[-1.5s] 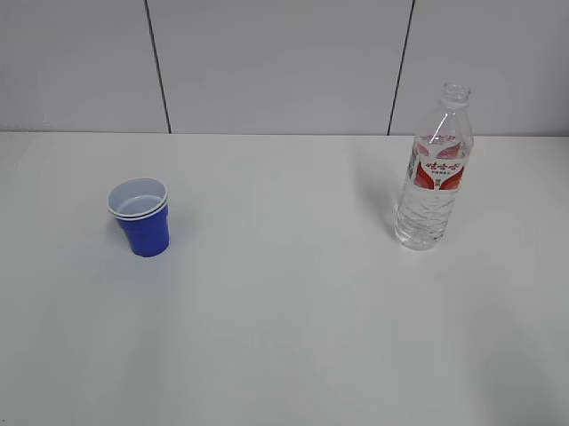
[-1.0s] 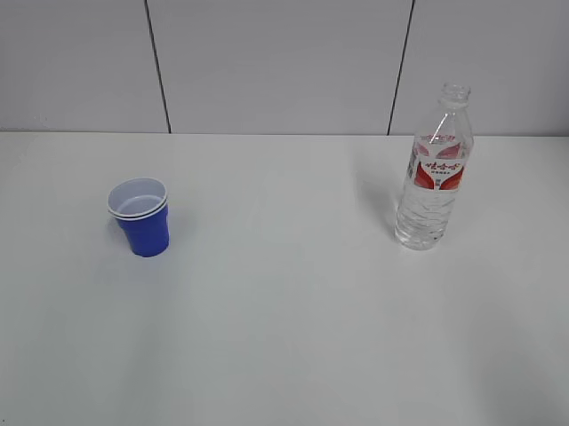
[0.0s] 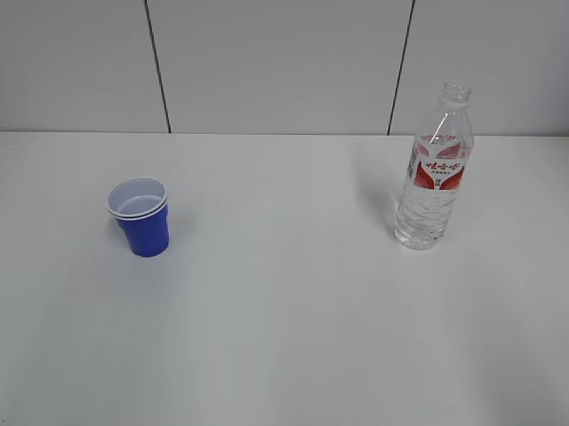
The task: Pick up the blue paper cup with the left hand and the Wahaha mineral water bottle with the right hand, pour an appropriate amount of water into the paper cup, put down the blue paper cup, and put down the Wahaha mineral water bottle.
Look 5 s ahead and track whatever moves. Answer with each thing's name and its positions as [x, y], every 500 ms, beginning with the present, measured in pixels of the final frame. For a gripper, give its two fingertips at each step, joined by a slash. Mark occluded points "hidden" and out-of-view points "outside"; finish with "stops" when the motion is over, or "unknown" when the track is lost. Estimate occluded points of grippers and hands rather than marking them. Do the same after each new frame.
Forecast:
robot's left gripper: outside outside outside outside [32, 149]/[82, 160] [70, 193]/[120, 205] [94, 236]/[138, 248] [116, 231]/[158, 242] [122, 226]/[163, 236] [129, 220]/[168, 230] [132, 218]/[171, 227]

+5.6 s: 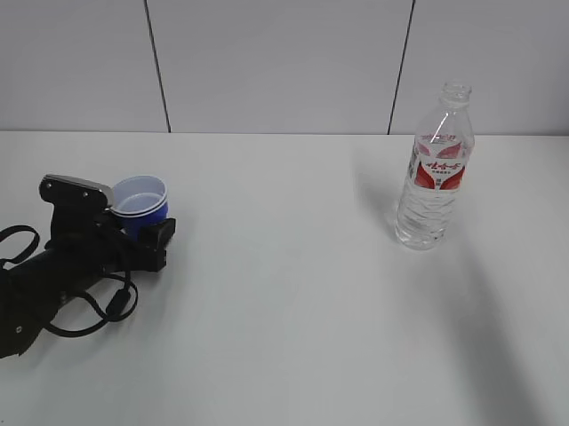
blue paper cup: [140, 215] [143, 213] [145, 212] [143, 203] [144, 203] [125, 194] stops
robot's left gripper: [137, 219]/[173, 227] [142, 219]/[171, 226] [143, 219]/[171, 226] [142, 208]/[170, 215] [145, 205]/[172, 222] [128, 196]/[157, 210] stops
robot's right gripper: outside outside outside outside outside [482, 111]/[540, 91] [459, 142]/[503, 128] [464, 124]/[524, 108] [451, 123]/[510, 107] [429, 165]/[484, 149] [429, 172]/[481, 166]

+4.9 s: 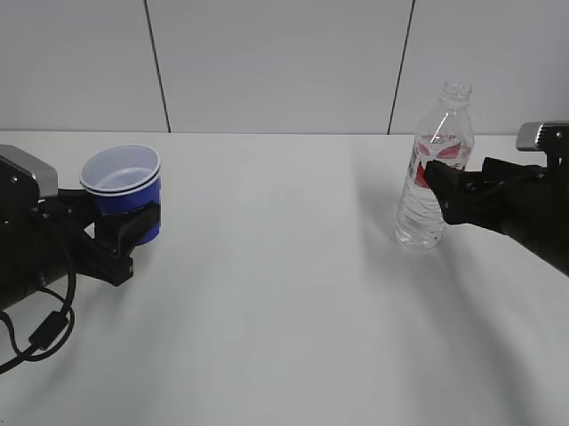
robot's right gripper: [429, 172]/[481, 165] [429, 186]/[480, 183] [424, 178]/[473, 174] [420, 173]/[467, 169] [413, 180]/[458, 176] [413, 180]/[457, 176] [416, 179]/[459, 175] [424, 187]/[467, 183] [424, 188]/[468, 184] [419, 182]/[463, 177] [420, 177]/[464, 172]

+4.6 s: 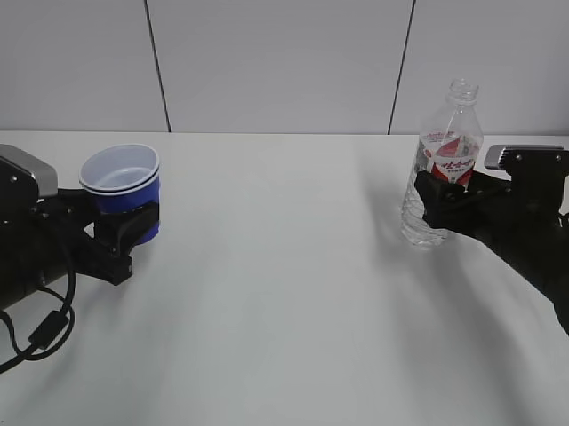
blue paper cup: [123, 194] [123, 194] [123, 194] [123, 194] [123, 194] [123, 194] [123, 194] [123, 194] [123, 194] [133, 189] [162, 179]
clear water bottle with red label: [443, 167] [442, 166] [442, 166] [443, 166] [443, 167] [443, 167] [442, 166] [441, 166] [441, 166] [442, 159] [447, 138]
robot's left gripper: [126, 197]/[155, 210] [126, 197]/[155, 210] [126, 197]/[155, 210] [126, 197]/[155, 210] [126, 197]/[155, 210] [126, 197]/[155, 210] [126, 197]/[155, 210] [126, 197]/[155, 210] [126, 197]/[155, 210] [126, 196]/[155, 210] [169, 188]/[193, 201]
robot's right gripper: [421, 181]/[465, 176] [420, 176]/[464, 171] [418, 178]/[466, 169] [417, 177]/[468, 164] [410, 181]/[458, 169] [407, 170]/[453, 158] [409, 169]/[447, 159] [408, 171]/[443, 161] [409, 171]/[442, 162] [409, 169]/[442, 162] [417, 125]/[452, 119]

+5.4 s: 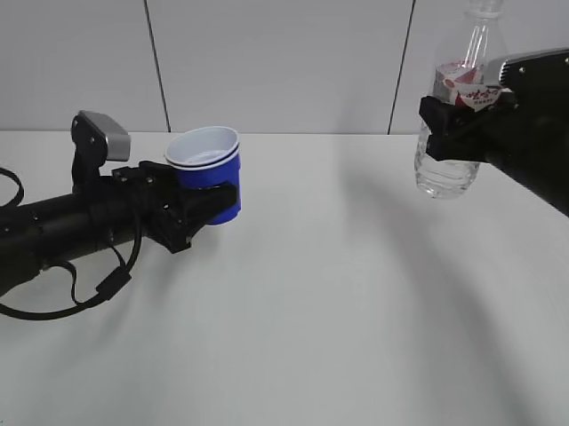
blue paper cup: [206, 175] [284, 186] [300, 176] [314, 178] [322, 180] [325, 183] [325, 182] [326, 183] [327, 185] [330, 193] [328, 190]
clear water bottle with red label: [462, 102] [464, 95] [448, 86] [435, 80] [425, 80] [421, 80] [418, 81] [414, 83] [412, 85] stops
robot's left gripper: [217, 178]/[236, 193] [290, 191]/[307, 211] [309, 177]/[327, 198] [323, 185]/[340, 207] [327, 186]/[345, 207] [330, 187]/[347, 210] [329, 187]/[347, 209] [329, 187]/[347, 209] [330, 189]/[348, 211] [333, 197]/[349, 221] [333, 195]/[349, 219]
robot's right gripper: [428, 102]/[466, 90] [432, 98]/[470, 76] [418, 89]/[452, 56] [410, 88]/[438, 49] [402, 94]/[425, 52] [403, 94]/[423, 51] [400, 91]/[419, 48] [398, 91]/[413, 47] stops

